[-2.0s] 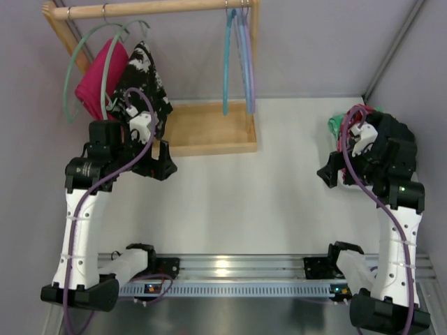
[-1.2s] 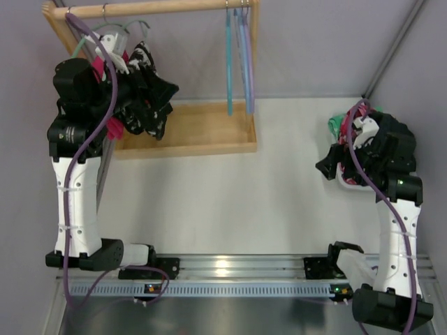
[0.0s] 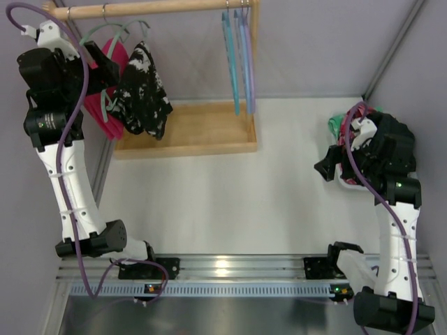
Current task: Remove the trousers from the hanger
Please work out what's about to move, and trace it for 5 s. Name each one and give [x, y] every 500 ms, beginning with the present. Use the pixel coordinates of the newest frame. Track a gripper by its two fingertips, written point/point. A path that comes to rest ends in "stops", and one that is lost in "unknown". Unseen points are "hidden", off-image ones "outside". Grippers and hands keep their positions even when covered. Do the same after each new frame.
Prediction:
black and white patterned trousers: [142, 94] [146, 92] [148, 91] [152, 95] [153, 94] [158, 88] [161, 95] [161, 104] [161, 106] [166, 108] [168, 112]
pale green hanger: [122, 61] [124, 62] [128, 63] [134, 62] [136, 60] [139, 56] [144, 66] [146, 77] [145, 79] [145, 81] [146, 84]
robot's left gripper: [89, 73]/[117, 66] [118, 77]/[137, 73] [139, 68]/[144, 61] [144, 60]/[146, 55] [147, 52]/[147, 51] [150, 41]/[150, 40] [155, 56]/[155, 55] [159, 73]/[158, 72] [157, 74]/[156, 73] [156, 74]/[156, 74] [158, 79]/[157, 78]
robot's right gripper: [315, 165]/[338, 159] [315, 165]/[338, 159] [316, 165]/[338, 159] [316, 165]/[339, 159] [316, 165]/[338, 160] [316, 164]/[338, 158] [315, 156]/[337, 145] [277, 145]/[296, 123] [204, 153]/[221, 128] [178, 155]/[194, 132] [172, 151]/[187, 130]

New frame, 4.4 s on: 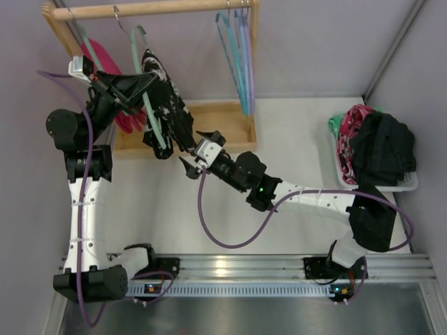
robot's right gripper: [180, 156]/[196, 133] [172, 150]/[188, 130] [172, 150]/[189, 129] [167, 140]/[185, 121] [179, 153]/[196, 131] [169, 135]/[190, 116] [165, 128]/[188, 109] [164, 132]/[185, 111] [162, 125]/[184, 105] [161, 109]/[183, 94] [169, 101]/[170, 100]

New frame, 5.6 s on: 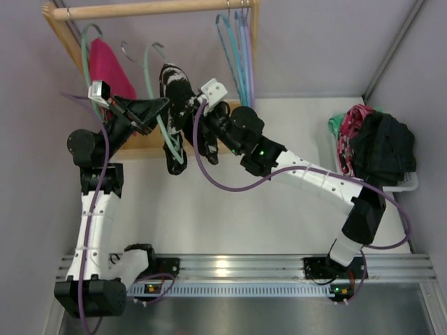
black and white patterned trousers: [185, 117] [187, 110] [211, 83] [296, 69] [401, 114] [405, 161] [391, 139] [380, 137] [375, 137] stops
pale green hanger: [159, 103] [163, 122] [167, 136] [168, 143] [168, 143] [168, 142] [167, 140] [167, 130] [168, 114] [185, 83] [201, 64]
robot's left gripper: [168, 99]/[168, 98] [176, 120]/[176, 119] [179, 134]/[179, 134] [181, 141]/[181, 140] [181, 140]/[181, 139] [181, 140]/[182, 139] [180, 137]/[180, 137] [182, 132]/[182, 132] [183, 120]/[183, 120] [201, 87]/[201, 87] [216, 62]/[217, 62]
robot's right gripper: [190, 101]/[191, 100] [197, 93]/[198, 92] [217, 65]/[218, 64] [325, 19]/[327, 19] outside outside [415, 113]/[416, 114] [376, 111]/[387, 112] [363, 115]/[393, 117] [358, 100]/[391, 99] [342, 101]/[369, 98]

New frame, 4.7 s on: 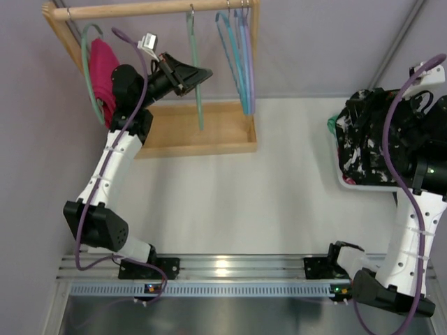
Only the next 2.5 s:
pale green hanger: [195, 70] [205, 61] [209, 60] [212, 60] [210, 60] [205, 59]
robot's left gripper: [211, 72]/[211, 71] [222, 60]/[222, 60] [223, 64]/[224, 62] [216, 83]/[223, 74] [182, 105]/[200, 104] [157, 146]/[182, 152]
robot's right gripper: [349, 101]/[379, 98] [340, 102]/[366, 99] [338, 103]/[363, 100] [337, 104]/[362, 101] [335, 109]/[360, 106] [310, 149]/[332, 143]

